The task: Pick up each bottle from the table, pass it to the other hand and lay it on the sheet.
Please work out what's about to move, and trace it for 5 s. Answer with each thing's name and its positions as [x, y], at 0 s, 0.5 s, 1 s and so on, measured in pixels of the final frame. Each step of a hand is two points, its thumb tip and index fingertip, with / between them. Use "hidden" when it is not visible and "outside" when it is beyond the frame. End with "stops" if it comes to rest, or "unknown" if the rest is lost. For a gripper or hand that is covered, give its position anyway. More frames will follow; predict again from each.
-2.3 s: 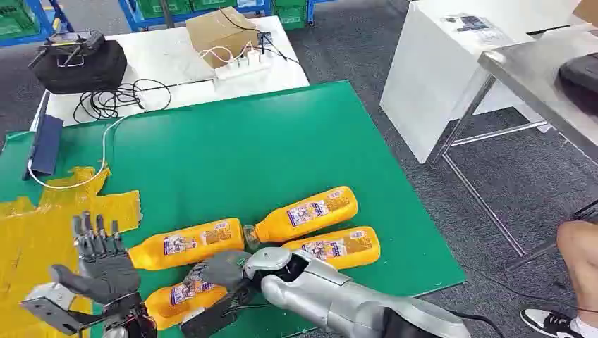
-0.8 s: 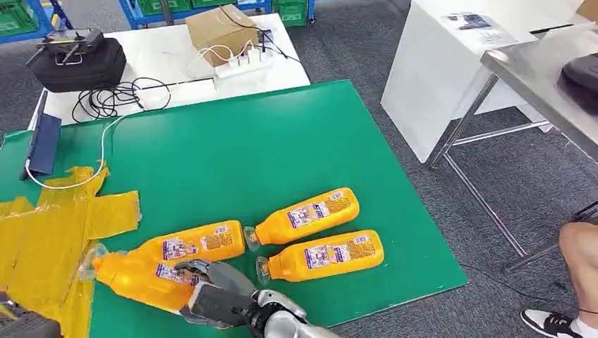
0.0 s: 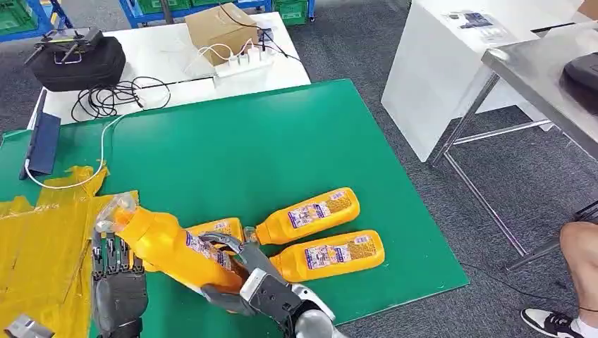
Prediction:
orange detergent bottle: [179, 251] [149, 269] [142, 271] [138, 272] [138, 272] [128, 247] [113, 220] [104, 216] [101, 213] [98, 211] [96, 212]
orange detergent bottle: [184, 245] [184, 245] [184, 245] [184, 245] [184, 245] [184, 245] [182, 246] [182, 246] [187, 241] [193, 236] [203, 230]
orange detergent bottle: [306, 215] [306, 215] [306, 215] [306, 215] [306, 215] [306, 215] [306, 215] [307, 215] [309, 214] [311, 214] [318, 213]
left robot hand: [114, 278]/[96, 233] [123, 285]/[115, 217] [127, 288]/[117, 216] [143, 287]/[122, 217] [153, 285]/[129, 227] [153, 257]/[110, 220] [149, 226]/[107, 195] [143, 216]/[135, 176] [146, 206]/[139, 172] [148, 196]/[143, 168] [149, 184]/[147, 159]
right robot hand: [203, 290]/[199, 237] [179, 304]/[173, 252] [173, 306]/[164, 255] [171, 306]/[161, 256] [171, 305]/[160, 255] [169, 295]/[158, 229] [167, 270]/[156, 202] [173, 250]/[160, 203] [183, 256]/[172, 214] [194, 262]/[183, 226] [206, 263]/[197, 232]

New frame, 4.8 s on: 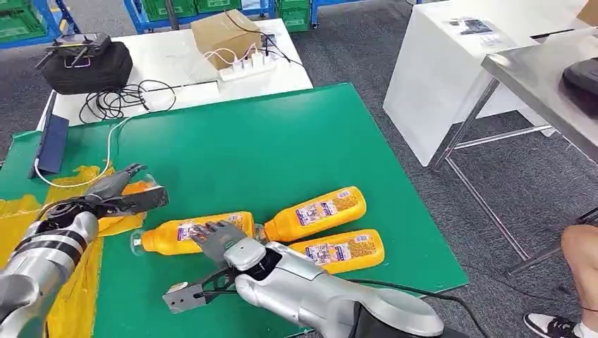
orange detergent bottle: [96, 209] [95, 217] [89, 215] [89, 215] [89, 215] [88, 215] [87, 216] [59, 204] [31, 192] [22, 169] [87, 101]
orange detergent bottle: [196, 233] [212, 225] [213, 219] [214, 219] [215, 219] [219, 216] [222, 212] [217, 186] [212, 161] [197, 150] [143, 199]
orange detergent bottle: [313, 214] [325, 212] [328, 208] [328, 208] [330, 207] [332, 208] [334, 208] [338, 209] [342, 209] stops
left robot hand: [149, 190]/[145, 166] [149, 175]/[150, 148] [99, 218]/[93, 188] [89, 225]/[82, 195] [95, 218]/[89, 190] [109, 192]/[118, 157] [123, 166]/[147, 124] [106, 179]/[129, 136] [89, 191]/[111, 148] [82, 204]/[101, 160] [121, 218]/[119, 168]
right robot hand: [201, 266]/[191, 233] [213, 260]/[207, 229] [192, 247]/[191, 186] [201, 233]/[204, 171] [224, 233]/[231, 190] [236, 233]/[242, 195] [248, 233]/[254, 200] [247, 221]/[253, 182] [246, 208]/[253, 165] [237, 205]/[243, 158] [199, 243]/[199, 194]
human hand: outside outside outside outside outside outside [75, 176]/[93, 179] outside outside outside [69, 73]/[97, 63]

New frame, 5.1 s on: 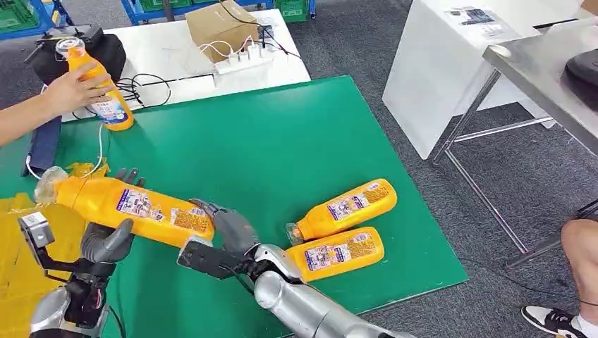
orange detergent bottle: [100, 88] [99, 85] [99, 85] [99, 85] [99, 85] [99, 85] [101, 86] [104, 87] [105, 87] [106, 91] [88, 96]
orange detergent bottle: [133, 209] [119, 219] [114, 222] [105, 226] [77, 239] [58, 289] [58, 280] [58, 266] [58, 266] [78, 245] [69, 252]
orange detergent bottle: [323, 253] [323, 253] [323, 253] [323, 253] [323, 253] [323, 253] [323, 253] [323, 253] [323, 254] [330, 269] [294, 245]
orange detergent bottle: [345, 209] [345, 209] [345, 209] [345, 209] [345, 209] [345, 209] [347, 207] [354, 201] [356, 202] [354, 204] [340, 196]
left robot hand: [129, 221]/[122, 170] [124, 228]/[120, 174] [118, 229]/[116, 184] [118, 233]/[100, 195] [109, 244]/[51, 219] [88, 302]/[76, 257] [86, 295]/[72, 249] [86, 286]/[66, 237] [86, 285]/[66, 236] [110, 246]/[96, 205] [74, 227]/[86, 187]
right robot hand: [192, 250]/[190, 201] [182, 264]/[178, 213] [179, 264]/[174, 215] [184, 261]/[182, 206] [199, 253]/[205, 181] [266, 267]/[257, 204] [292, 271]/[279, 216] [320, 271]/[311, 227] [332, 273]/[320, 231] [355, 286]/[340, 244] [322, 269]/[312, 229]
human hand: [69, 73]/[97, 63] [73, 59]/[96, 71] outside outside outside outside outside [6, 149]/[9, 138] [6, 148]/[9, 136] [6, 153]/[12, 142] [13, 156]/[23, 166]

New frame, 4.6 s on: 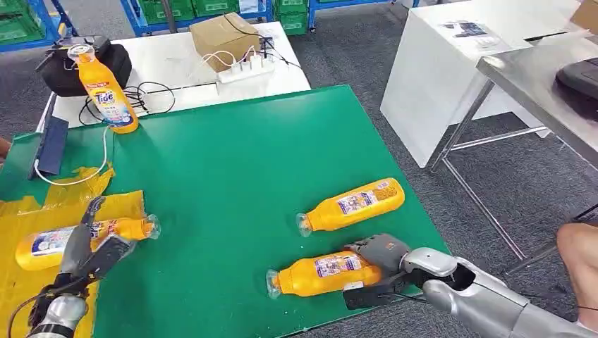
orange detergent bottle: [106, 92] [84, 97] [87, 90] [88, 89] [88, 89] [88, 89] [88, 89] [88, 89] [88, 89] [92, 89] [104, 91]
orange detergent bottle: [82, 241] [65, 255] [46, 272] [35, 225] [25, 162] [66, 120] [88, 106] [89, 106] [89, 106] [93, 106] [105, 106]
orange detergent bottle: [332, 273] [285, 238] [236, 202] [181, 211] [125, 231] [113, 236] [125, 234] [105, 234] [56, 275] [53, 276] [54, 256]
orange detergent bottle: [353, 204] [336, 194] [344, 198] stops
left robot hand: [116, 238]/[103, 198] [64, 224]/[82, 185] [82, 259]/[109, 201] [111, 263]/[122, 200] [141, 260]/[131, 194] [149, 259]/[131, 207] [158, 260]/[142, 209] [124, 261]/[95, 210] [75, 291]/[56, 251] [67, 291]/[50, 254] [79, 273]/[64, 223]
right robot hand: [360, 289]/[344, 247] [313, 264]/[304, 224] [255, 249]/[259, 195] [213, 258]/[214, 204] [174, 273]/[168, 223] [166, 275]/[158, 228] [170, 270]/[163, 217] [204, 257]/[199, 194] [304, 229]/[298, 169] [335, 222]/[327, 164] [395, 216]/[377, 165]
human hand: [6, 154]/[11, 143] [15, 157]/[26, 172] [45, 236]/[67, 241] [32, 205]/[49, 213] [9, 147]/[18, 162] [37, 110]/[58, 108] outside outside outside outside [6, 151]/[11, 141]

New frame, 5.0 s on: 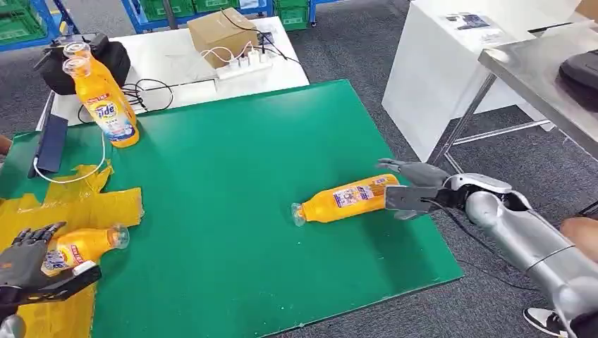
orange detergent bottle: [104, 91] [102, 91] [101, 91] [97, 93] [93, 94] [91, 95] stops
orange detergent bottle: [105, 106] [103, 107] [102, 107] [98, 108] [93, 110] stops
orange detergent bottle: [54, 256] [56, 252] [57, 248] [53, 249] [44, 254] [24, 276] hidden [19, 174] [86, 124] stops
orange detergent bottle: [349, 199] [340, 200] [332, 201] [317, 201] [298, 201] [284, 196] [214, 193] [157, 229] [152, 240] [156, 245] [119, 251]
left robot hand: [79, 273]/[64, 223] [92, 261]/[80, 215] [105, 249]/[96, 207] [105, 236]/[113, 198] [97, 221]/[131, 189] [84, 214]/[137, 184] [110, 242]/[144, 193] [144, 248]/[147, 190] [164, 252]/[154, 189] [171, 261]/[159, 215] [143, 265]/[133, 219]
right robot hand: [395, 216]/[377, 165] [380, 216]/[367, 169] [366, 216]/[357, 173] [350, 219]/[343, 178] [333, 223]/[327, 184] [320, 227]/[316, 188] [250, 239]/[252, 194] [200, 275]/[203, 227] [189, 292]/[196, 243] [191, 291]/[194, 241] [221, 255]/[214, 203]
human hand: [6, 151]/[11, 141] [4, 152]/[9, 141] [3, 152]/[7, 142] [20, 168]/[28, 162] [48, 195]/[63, 195] [44, 242]/[60, 251] outside outside [45, 114]/[74, 108] outside outside

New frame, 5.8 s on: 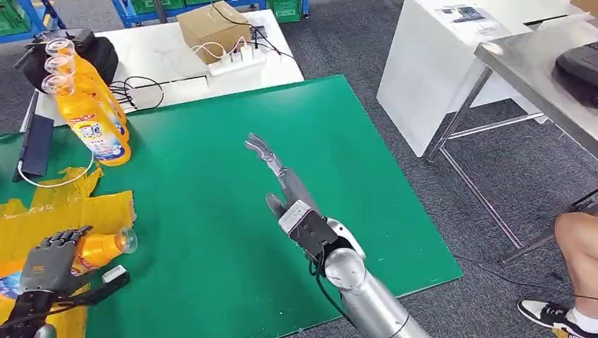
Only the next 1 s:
orange detergent bottle: [61, 261] [76, 249] [89, 239]
left robot hand: [97, 271]/[91, 227] [84, 254]/[52, 210] [73, 241]/[21, 197]
right robot hand: [269, 196]/[246, 142] [274, 199]/[252, 146] [278, 201]/[258, 149]

